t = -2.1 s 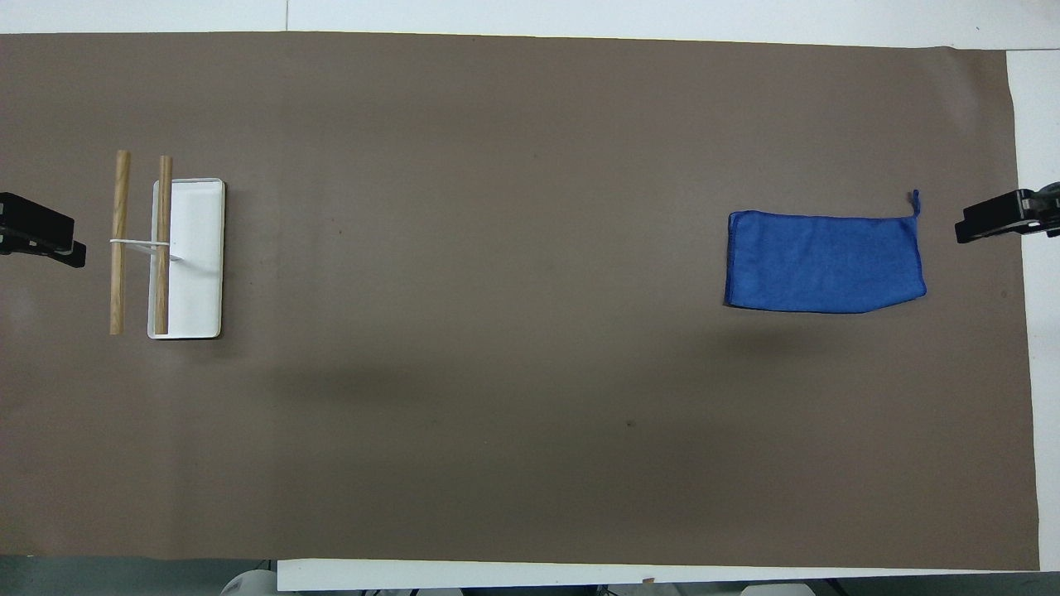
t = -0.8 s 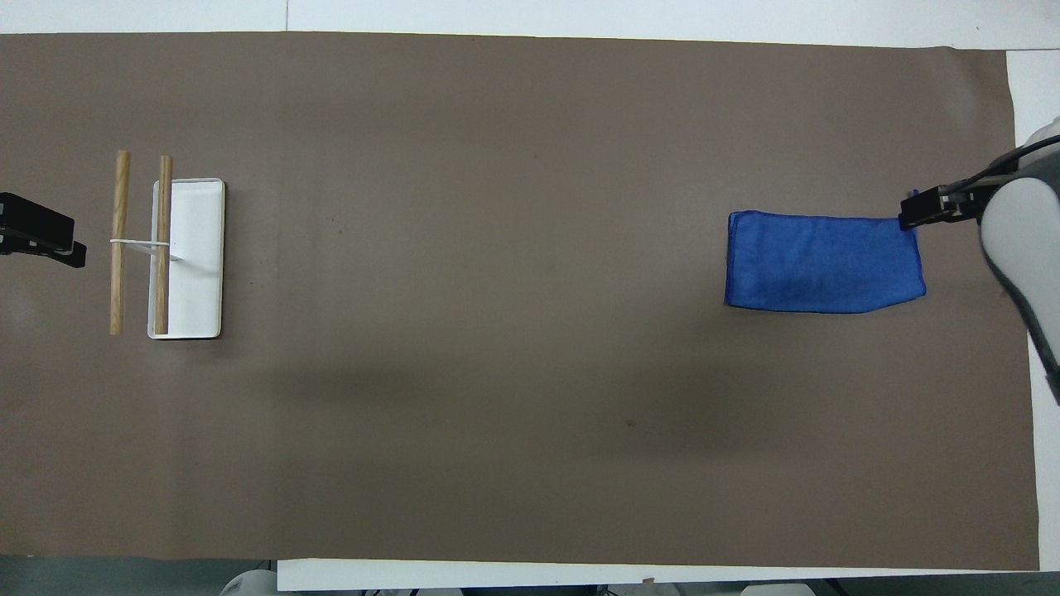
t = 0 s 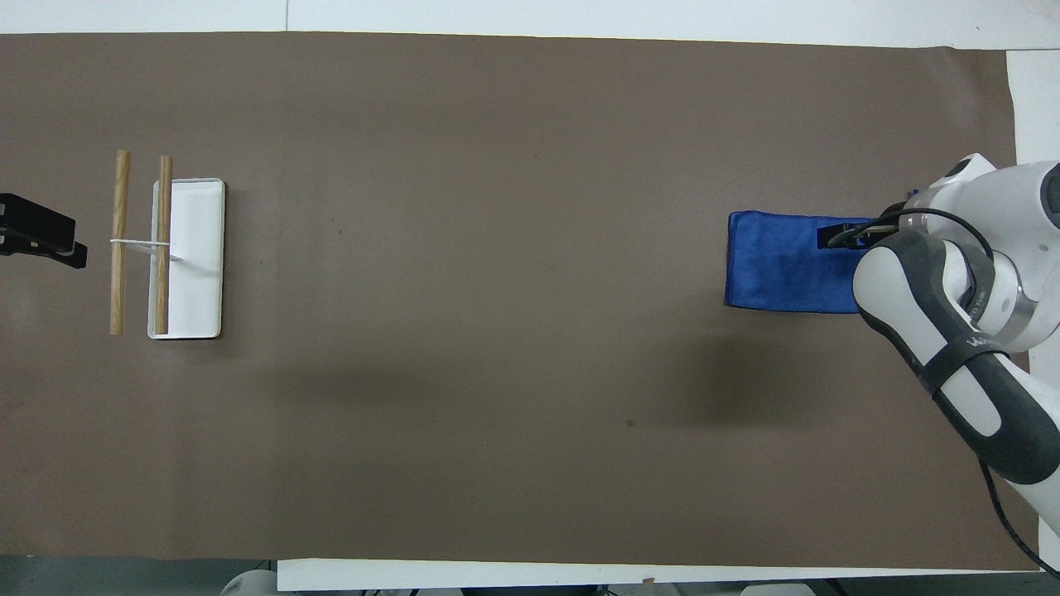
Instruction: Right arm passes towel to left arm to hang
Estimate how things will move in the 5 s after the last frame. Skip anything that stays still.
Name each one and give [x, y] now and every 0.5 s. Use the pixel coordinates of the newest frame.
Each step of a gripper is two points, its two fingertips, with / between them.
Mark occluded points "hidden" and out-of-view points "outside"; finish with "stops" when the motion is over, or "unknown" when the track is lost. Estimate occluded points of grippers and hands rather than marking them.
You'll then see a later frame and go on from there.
blue towel: [825, 262] [825, 261] [826, 260] [819, 266] [774, 273] [660, 281] [493, 289] [336, 293] [263, 306] [238, 315] [236, 313]
robot's left gripper: [74, 257]/outside [76, 258]/outside [76, 258]/outside [76, 258]/outside [73, 256]/outside [115, 228]/[43, 284] [163, 203]/[134, 284] [197, 201]/[194, 285] [231, 213]/[228, 289] [241, 233]/[239, 274] [239, 256]/[239, 257]
robot's right gripper: [879, 242]/[821, 242] [862, 251]/[807, 253] [846, 249]/[819, 251] [837, 253]/[832, 253] [793, 262]/[787, 260] [680, 255]/[676, 250] [530, 261]/[526, 253] [362, 262]/[358, 254] [289, 284]/[285, 275] [273, 288]/[269, 279] [272, 288]/[268, 279]

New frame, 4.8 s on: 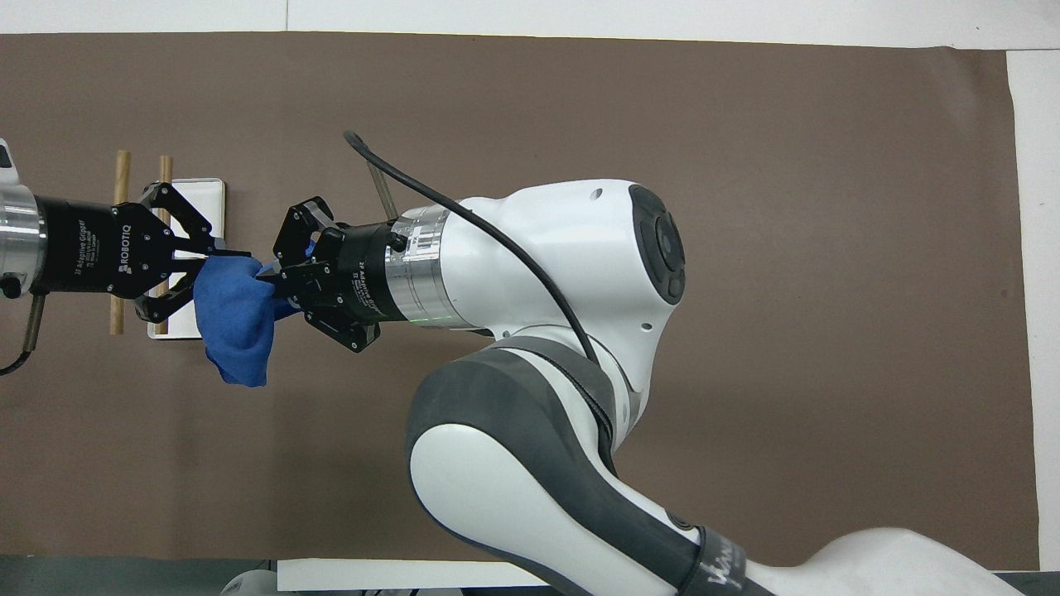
blue towel: [238, 315] [234, 308] [235, 261] [242, 247] [212, 227] [193, 213] [184, 212] [155, 210] [128, 203] [117, 202] [120, 210]
robot's left gripper: [242, 257]/[242, 258] [233, 251]/[233, 252] [232, 250]/[232, 251] [185, 205]/[186, 207] [161, 189]/[161, 191] [132, 170]/[133, 172] [109, 169]/[111, 170] [55, 177]/[55, 178] [15, 158]/[16, 159] outside outside
robot's right gripper: [272, 288]/[268, 279] [272, 288]/[267, 279] [292, 318]/[255, 245] [363, 314]/[296, 255] [512, 286]/[435, 271] [668, 223]/[592, 227] [799, 185]/[724, 201] [965, 193]/[881, 194] [962, 201]/[875, 202] [946, 201]/[858, 204] [940, 201]/[853, 204]

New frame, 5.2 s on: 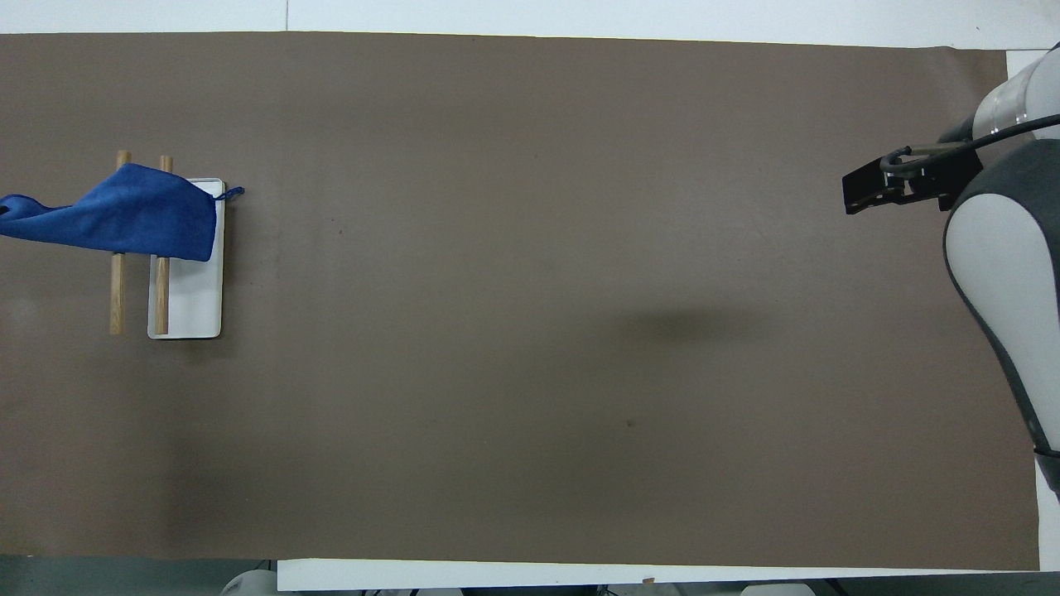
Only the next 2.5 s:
blue towel: [123, 214] [142, 220] [159, 219] stops
robot's left gripper: outside [9, 232]/[9, 235] outside outside outside [57, 259]/outside
robot's right gripper: [940, 201]/[853, 204] [938, 201]/[851, 205] [937, 201]/[850, 205] [940, 201]/[852, 205] [964, 201]/[875, 201] [977, 202]/[888, 201]

